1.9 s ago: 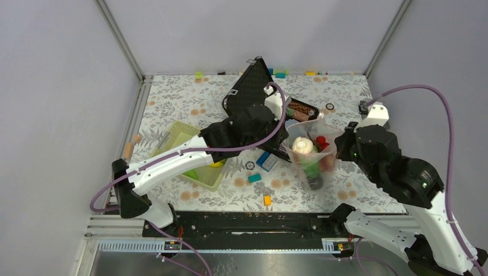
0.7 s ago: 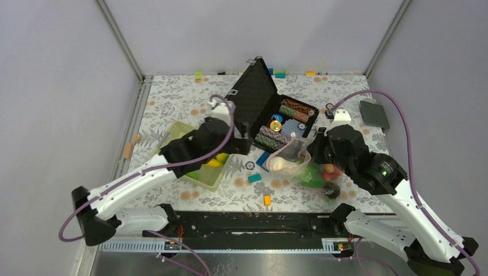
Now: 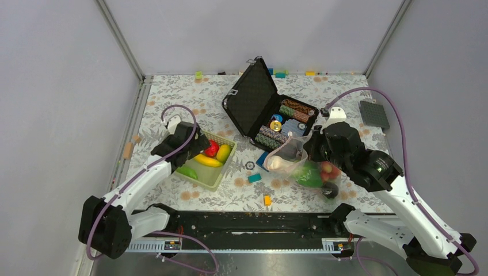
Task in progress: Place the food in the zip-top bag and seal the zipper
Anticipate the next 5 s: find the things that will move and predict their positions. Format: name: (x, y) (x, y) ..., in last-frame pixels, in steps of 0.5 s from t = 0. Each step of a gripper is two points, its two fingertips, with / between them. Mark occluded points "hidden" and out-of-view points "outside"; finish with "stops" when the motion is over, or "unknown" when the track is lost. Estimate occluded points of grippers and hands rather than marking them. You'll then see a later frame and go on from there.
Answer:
red toy tomato: (211, 149) (211, 149) (210, 146) (210, 144) (209, 139) (226, 137) (267, 149) (289, 159) (291, 158) (301, 160) (307, 161)
green toy leafy vegetable: (308, 175) (308, 175) (308, 175) (308, 175) (308, 176) (307, 177) (305, 179) (304, 181) (303, 181) (297, 182) (296, 182)
dark round toy fruit: (329, 191) (329, 191) (329, 191) (329, 191) (329, 191) (328, 191) (326, 193) (324, 195) (322, 196) (313, 199) (312, 199)
red toy lychee bunch: (329, 171) (329, 171) (329, 171) (329, 171) (329, 171) (328, 171) (326, 173) (324, 175) (323, 175) (315, 178) (314, 178)
robot's left gripper: (187, 154)/(206, 143) (197, 151)/(214, 143) (204, 153)/(218, 147) (206, 152)/(218, 146) (200, 143)/(212, 137) (225, 135)/(235, 136) (271, 149)/(277, 160) (286, 156)/(293, 167) (280, 150)/(292, 168) (248, 139)/(268, 150) (205, 141)/(227, 139)

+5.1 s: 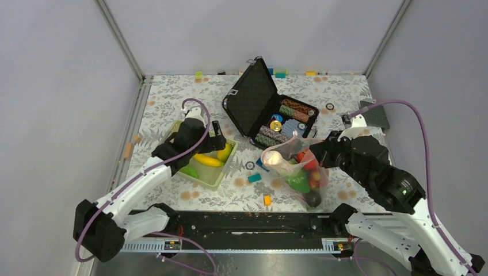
yellow-green toy mango: (224, 152) (224, 152) (224, 152) (224, 151) (224, 150) (224, 147) (222, 133) (275, 137) (293, 150) (295, 153) (296, 153)
robot's left gripper: (204, 143)/(225, 140) (212, 150)/(231, 147) (214, 152)/(232, 149) (216, 151)/(232, 148) (214, 153)/(230, 150) (218, 156)/(228, 154) (217, 142)/(227, 140) (269, 141)/(277, 150) (284, 150)/(294, 163) (281, 146)/(294, 163) (212, 137)/(235, 136)

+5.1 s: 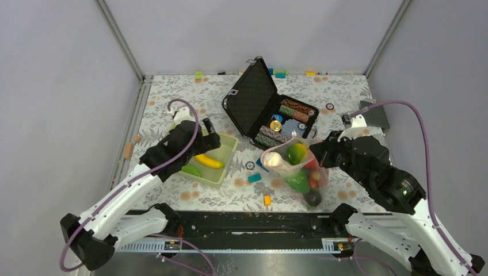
yellow toy banana: (206, 159) (206, 159) (205, 159) (205, 159) (209, 150) (219, 136) (242, 129) (274, 131) (288, 136) (285, 131) (293, 147)
robot's left gripper: (197, 143)/(219, 137) (184, 154)/(203, 143) (192, 157)/(202, 151) (195, 155)/(201, 152) (184, 138)/(191, 136) (195, 123)/(203, 122) (234, 111)/(241, 114) (269, 114)/(277, 117) (283, 126)/(293, 128) (271, 121)/(281, 121) (271, 125)/(281, 125)
robot's right gripper: (310, 145)/(310, 145) (310, 145)/(310, 145) (312, 145)/(312, 145) (312, 145)/(312, 145) (311, 145)/(311, 145) (310, 145)/(310, 145) (310, 145)/(310, 145) (305, 147)/(305, 147) (311, 147)/(311, 147) (309, 147)/(309, 147) (301, 143)/(301, 143)

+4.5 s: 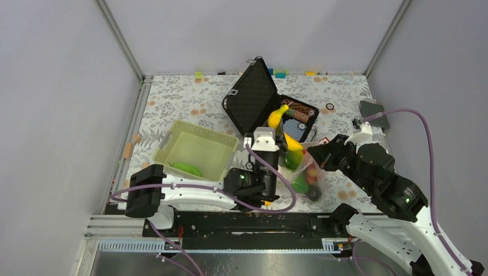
yellow-green toy mango: (294, 158) (293, 155) (292, 152) (290, 149) (297, 149) stops
yellow toy banana: (283, 130) (294, 148) (305, 167) (305, 170) (312, 172) stops
green toy cucumber: (187, 169) (187, 169) (187, 169) hidden (187, 169) (187, 169) (192, 171) (198, 173) (203, 175) stops
dark round toy fruit: (313, 193) (313, 192) (312, 192) (308, 185) (315, 186) (319, 187) stops
red toy lychee bunch: (312, 175) (312, 172) (312, 169) (311, 165) (319, 165) stops
robot's left gripper: (270, 120)/(280, 121) (272, 125)/(282, 126) (281, 142)/(300, 148) (245, 132)/(269, 137) (183, 147)/(204, 135) (172, 162)/(190, 147) (174, 166)/(190, 152) (177, 162)/(194, 149) (193, 154)/(210, 141) (186, 166)/(205, 154) (190, 172)/(209, 161)
robot's right gripper: (309, 147)/(309, 147) (301, 143)/(301, 143) (303, 140)/(303, 140) (308, 140)/(308, 140) (315, 139)/(315, 139) stops

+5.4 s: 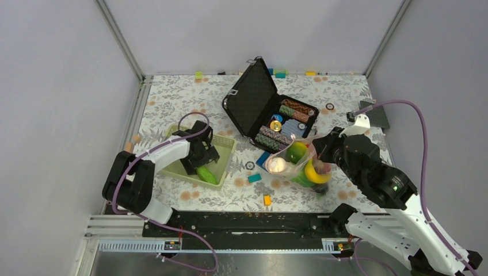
clear zip-top bag: (302, 164) (302, 164) (302, 164) (302, 166) (299, 168) (295, 169) (297, 168) (297, 167) (296, 168) (294, 170) (291, 169)
red toy tomato: (309, 151) (309, 151) (309, 151) (308, 153) (307, 155) hidden (303, 159) (301, 156) (303, 158) (300, 159) (297, 156)
yellow-green toy mango: (297, 152) (297, 152) (297, 152) (296, 154) (294, 157) (292, 156) (292, 155) (289, 156) (293, 159) (291, 159) (288, 157)
yellow toy banana: (315, 173) (315, 173) (315, 173) (315, 175) (314, 177) (300, 183) (307, 183) stops
green toy cucumber: (205, 173) (212, 164) (219, 153) (259, 133) (290, 142) (296, 148) (291, 161) (288, 164) (290, 167) (288, 171) (284, 168)
white toy garlic: (277, 165) (277, 165) (277, 165) (277, 169) (276, 175) (271, 170) (270, 171) (276, 178) (277, 179) (272, 181) (269, 179)
green toy leafy vegetable: (303, 178) (303, 178) (303, 178) (303, 180) (303, 181) (287, 184) (294, 184) (296, 183) (303, 185) (301, 185) (299, 185)
dark round toy fruit: (320, 188) (321, 188) (321, 188) (322, 188) (322, 188) (303, 199) (314, 198) (311, 191) (319, 191) stops
red toy lychee bunch: (323, 166) (323, 167) (323, 167) (322, 168) (320, 169) (308, 175) (314, 175) (311, 172) (316, 173) (317, 175) hidden
robot's left gripper: (197, 172)/(215, 162) (207, 167)/(214, 164) (205, 145)/(213, 141) (261, 121)/(269, 124) (291, 127)/(298, 133) (297, 135)/(303, 141) (292, 139)/(308, 157) (272, 142)/(289, 160) (271, 144)/(288, 160) (283, 150)/(290, 156) (277, 146)/(280, 147)
robot's right gripper: (314, 140)/(314, 140) (314, 140)/(314, 140) (314, 140)/(314, 140) (311, 142)/(311, 142) (307, 145)/(307, 145) (306, 145)/(306, 145) (305, 146)/(305, 146) (307, 145)/(307, 145) (309, 147)/(309, 147) (303, 151)/(303, 151) (305, 157)/(313, 156)

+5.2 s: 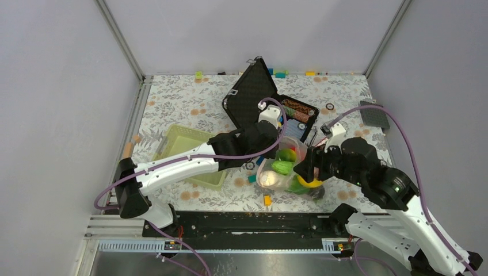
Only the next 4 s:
clear zip-top bag: (289, 169) (277, 167) (273, 168) (273, 168) (273, 169) (273, 169) (271, 169) (270, 170) (275, 172)
red toy tomato: (296, 156) (291, 155) hidden hidden hidden (286, 160) (284, 161) (282, 162) (281, 158)
yellow-green toy mango: (287, 156) (279, 156) (272, 157) (268, 159) (266, 159) (268, 159) (270, 157) stops
yellow toy banana: (309, 181) (298, 184) (292, 184) (291, 184) (291, 184) (291, 185) (290, 185) (289, 186) (293, 184)
green toy cucumber: (283, 167) (273, 164) (270, 164) (270, 165) (271, 166) (271, 167) (270, 167) (269, 169) (274, 169)
white toy garlic: (268, 178) (253, 170) (245, 167) (244, 166) (244, 167) (243, 170) (243, 172) (243, 176) (249, 178)
green toy leafy vegetable: (297, 185) (281, 183) (273, 182) (271, 181) (271, 182) (270, 183) (270, 185) (270, 186) (278, 187)
dark round toy fruit: (316, 192) (301, 196) (294, 198) (294, 198) (294, 199) (294, 199) (293, 199) (292, 199) (298, 198)
robot's left gripper: (273, 144)/(277, 145) (267, 138)/(271, 138) (264, 137)/(268, 136) (263, 138)/(267, 137) (262, 139)/(266, 139) (260, 141)/(264, 140) (258, 142)/(262, 142) (259, 143)/(263, 142) (251, 146)/(271, 151)
robot's right gripper: (294, 167)/(309, 161) (277, 177)/(291, 172) (265, 169)/(279, 166) (266, 157)/(282, 158) (269, 151)/(284, 153) (274, 142)/(291, 145) (278, 140)/(282, 141) (273, 150)/(273, 150) (287, 142)/(287, 142)

